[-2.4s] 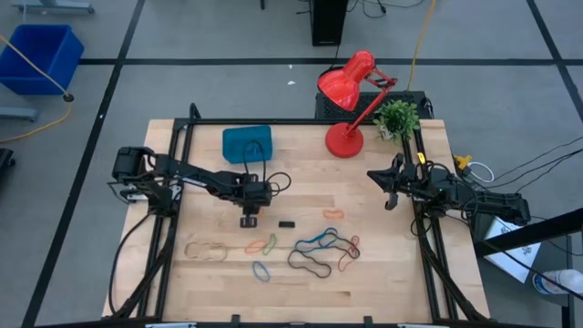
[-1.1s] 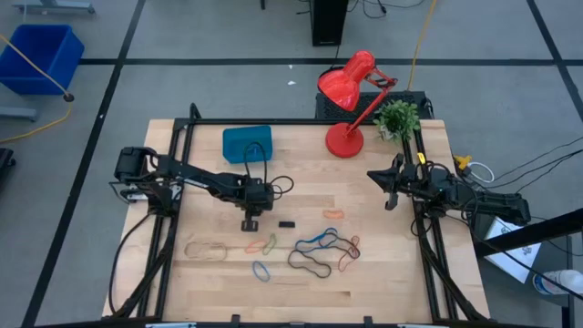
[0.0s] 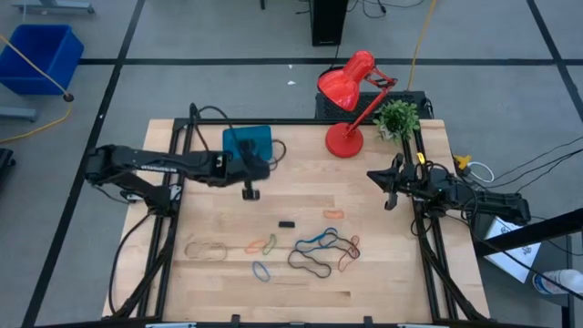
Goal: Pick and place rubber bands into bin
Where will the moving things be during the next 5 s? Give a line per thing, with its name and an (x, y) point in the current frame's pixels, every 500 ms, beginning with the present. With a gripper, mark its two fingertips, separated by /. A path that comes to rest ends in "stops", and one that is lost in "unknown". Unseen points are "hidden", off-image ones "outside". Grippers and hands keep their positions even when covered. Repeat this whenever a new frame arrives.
robot's left gripper: (265, 164)/(265, 164) (247, 131)/(247, 131) (248, 140)/(248, 140) (250, 143)/(251, 144) (254, 143)/(255, 144) (252, 135)/(256, 144) (257, 162)/(258, 172) (232, 213)/(229, 225) (219, 231)/(216, 243) (222, 240)/(220, 251) (226, 240)/(224, 251)

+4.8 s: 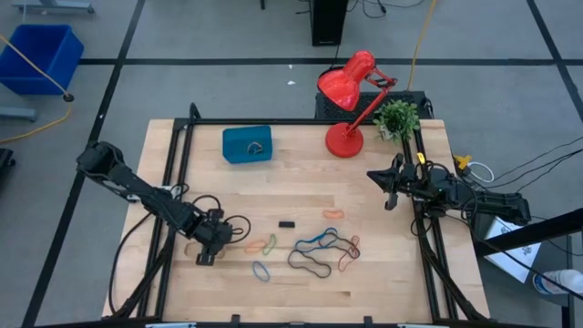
large tan rubber band: (206, 251) (206, 251) (206, 251) (206, 251) (206, 251) (231, 242) (256, 234) hidden hidden (248, 144) (248, 145)
robot's left gripper: (224, 238)/(222, 250) (230, 243)/(228, 254) (227, 242)/(225, 253) (225, 239)/(223, 250) (222, 240)/(220, 250) (222, 246)/(222, 247) (265, 237)/(265, 237) (278, 165)/(278, 166) (257, 122)/(257, 122) (250, 134)/(250, 134) (251, 137)/(252, 139)

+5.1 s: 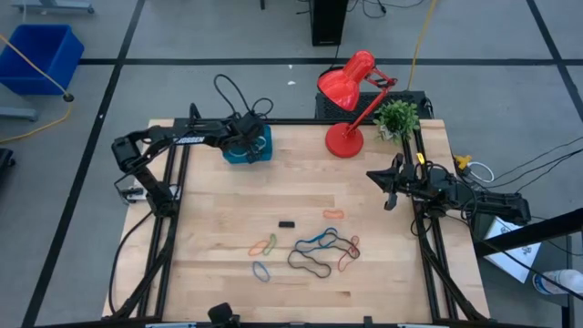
robot's left gripper: (251, 136)/(252, 138) (251, 133)/(252, 135) (250, 131)/(254, 137) (269, 148)/(271, 157) (282, 187)/(280, 197) (287, 211)/(285, 221) (287, 217)/(286, 227) (286, 222)/(285, 230) (283, 224)/(283, 225) (272, 171)/(272, 172) (254, 139)/(254, 140)

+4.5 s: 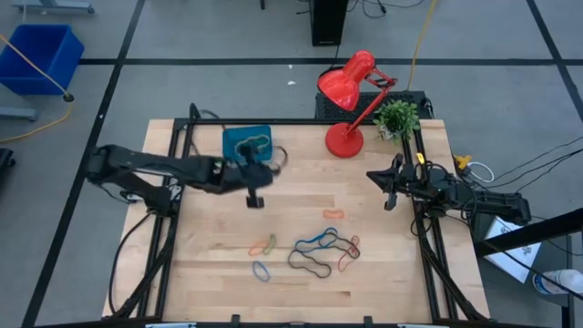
robot's left gripper: (272, 171)/(272, 172) (254, 139)/(254, 140) (252, 141)/(253, 142) (255, 147)/(255, 147) (254, 144)/(257, 150) (256, 138)/(261, 148) (272, 174)/(272, 186) (270, 217)/(266, 230) (273, 229)/(271, 238) stops

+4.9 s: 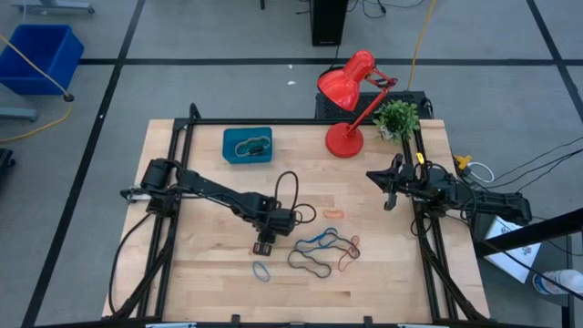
green rubber band: hidden hidden hidden (261, 191) (257, 151) (256, 144) hidden hidden hidden hidden (254, 146)
robot's left gripper: (274, 233)/(273, 239) (272, 235)/(271, 235) (267, 215)/(267, 215) (262, 183)/(262, 183) (249, 134)/(249, 134) (249, 129)/(250, 129) (253, 139)/(254, 140) (254, 141)/(255, 143) (253, 139)/(256, 145) (251, 140)/(255, 148) (268, 180)/(267, 191)

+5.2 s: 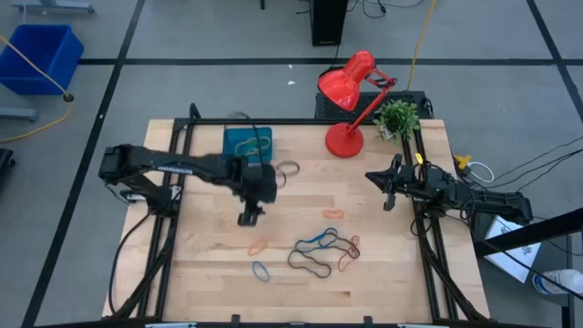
robot's left gripper: (267, 202)/(265, 212) (265, 229)/(260, 239) (265, 234)/(262, 241) (264, 240)/(264, 240) (262, 238)/(262, 239) (258, 199)/(258, 199) (249, 143)/(250, 144) (250, 135)/(250, 135) (250, 142)/(251, 143) (250, 141)/(252, 144) (254, 140)/(256, 148)

